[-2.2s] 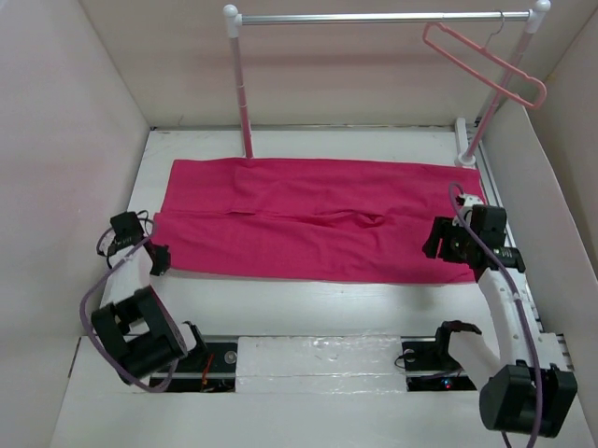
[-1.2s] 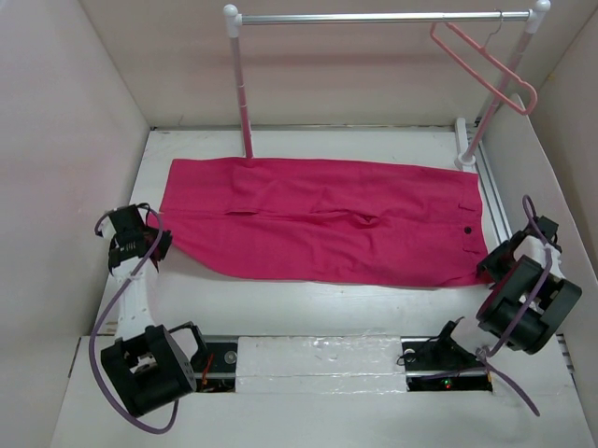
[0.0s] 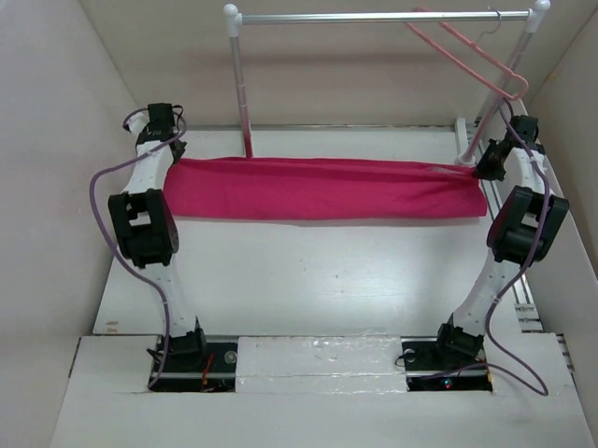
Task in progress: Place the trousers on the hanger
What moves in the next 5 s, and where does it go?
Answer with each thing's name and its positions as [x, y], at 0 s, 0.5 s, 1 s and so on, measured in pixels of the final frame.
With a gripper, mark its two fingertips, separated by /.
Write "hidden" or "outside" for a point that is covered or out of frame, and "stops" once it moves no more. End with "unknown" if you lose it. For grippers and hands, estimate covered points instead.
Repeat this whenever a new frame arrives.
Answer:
magenta trousers: [324, 189] [324, 189] [324, 189] [324, 189] [324, 192] [321, 224] [316, 239] [315, 238] [338, 233] [346, 231] [329, 235]
pink clothes hanger: [469, 53] [483, 60] [474, 64] [475, 67] [475, 63] [475, 58] [472, 56] [471, 58] [473, 60] stops
robot's left gripper: [172, 159]/[173, 157] [154, 158]/[171, 140] [176, 232]/[192, 214] [181, 220]/[194, 203] [180, 210]/[182, 208] [157, 258]/[170, 245] [195, 211]/[210, 198] [266, 243]/[268, 242] [328, 265]/[330, 264] [370, 270]/[373, 270] [252, 188]/[254, 187]
robot's right gripper: [480, 177]/[480, 177] [470, 168]/[490, 180] [474, 203]/[496, 219] [450, 199]/[467, 213] [460, 207]/[463, 210] [469, 243]/[488, 259] [470, 258]/[490, 280] [476, 249]/[477, 250] [501, 179]/[504, 180] [499, 152]/[503, 152] [355, 154]/[357, 153]

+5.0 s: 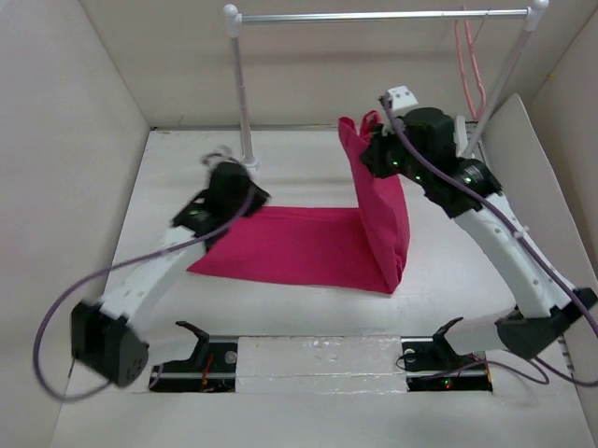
magenta trousers: [329, 235] [288, 246] stops
pink clothes hanger: [471, 63] [470, 63] [471, 64] [472, 64] [473, 63] [472, 61] [469, 58] [465, 58] [466, 56] [452, 82] [425, 128]
robot's left gripper: [270, 199]/[272, 197] [174, 176]/[178, 173] [225, 215]/[230, 211] [204, 249]/[208, 245] [237, 182]/[239, 181] [278, 216]/[281, 215] [276, 221]/[280, 221] [278, 222]/[281, 221] [282, 211]/[287, 210] [311, 154]/[325, 153] [378, 156]/[396, 153]
robot's right gripper: [363, 154]/[365, 153] [216, 220]/[237, 204] [319, 232]/[319, 232] [363, 275]/[363, 275] [375, 147]/[375, 147] [500, 61]/[537, 54] [508, 79]/[530, 75] [488, 86]/[506, 82] [480, 75]/[480, 74] [478, 107]/[479, 107] [430, 172]/[431, 172]

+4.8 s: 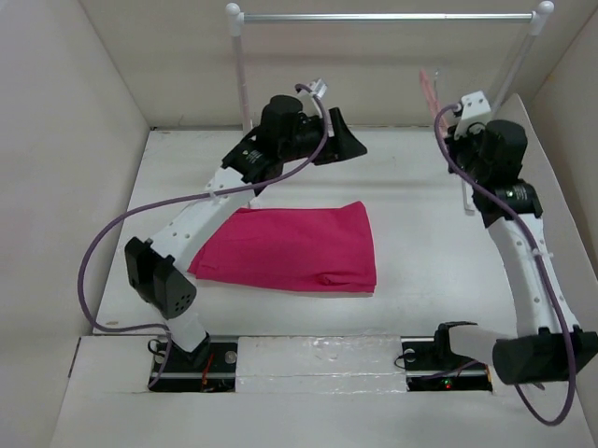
magenta trousers: [285, 247] [285, 247] [285, 247] [285, 247] [285, 247] [285, 247] [285, 247] [285, 247] [318, 244] [349, 241] [350, 245]
pink clothes hanger: [436, 110] [402, 164] [398, 175] [387, 202] [374, 248] [374, 252] [371, 250] [370, 249] [361, 243] [341, 242] [341, 240]
robot's left gripper: [349, 152]/[366, 150] [398, 175]/[413, 170] [402, 178]/[410, 175] [398, 200]/[402, 198] [371, 243]/[373, 241] [369, 247]/[372, 246] [367, 248]/[369, 247] [366, 248]/[368, 246] [359, 240]/[361, 239] [331, 237]/[334, 236] [341, 236]/[344, 235]
robot's right gripper: [451, 144]/[451, 144] [419, 200]/[419, 200] [412, 210]/[412, 209] [403, 229]/[404, 229] [385, 249]/[402, 237] [383, 246]/[383, 246] [368, 244]/[376, 242] [365, 241]/[365, 241] [398, 218]/[398, 218] [437, 221]/[437, 221] [426, 229]/[426, 229]

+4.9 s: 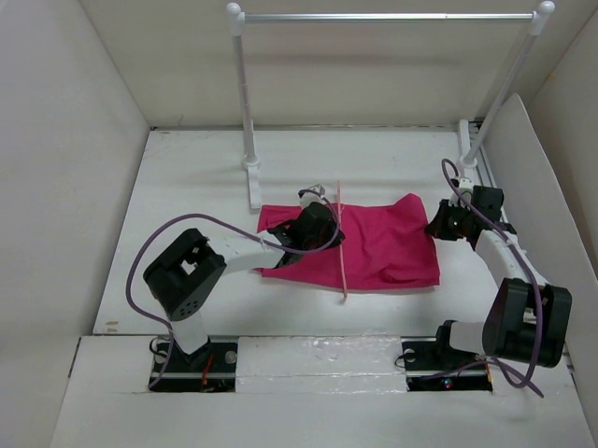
magenta trousers: [349, 245] [352, 235] [357, 208] [350, 216] [330, 192] [383, 164] [418, 151] [443, 109] [447, 102] [454, 102] [452, 104]
pink clothes hanger: [340, 241] [349, 224] [363, 180] [359, 187] [352, 169] [395, 130] [431, 113] [477, 69] [480, 63] stops
robot's left gripper: [341, 236]/[344, 235] [351, 220]/[354, 219] [363, 173]/[367, 172] [359, 179]/[362, 178] [352, 167]/[356, 166] [343, 132]/[361, 129] [313, 182]/[328, 180] [305, 193]/[322, 191] [303, 197]/[321, 195] [300, 200]/[324, 198] [291, 171]/[323, 168]
robot's right gripper: [426, 229]/[426, 229] [410, 227]/[428, 226] [362, 207]/[380, 196] [334, 209]/[341, 208] [340, 200]/[341, 200] [403, 143]/[404, 144] [435, 125]/[436, 125] [488, 73]/[489, 73] [486, 67]/[487, 68] [492, 72]/[514, 81] [503, 83]/[540, 85]

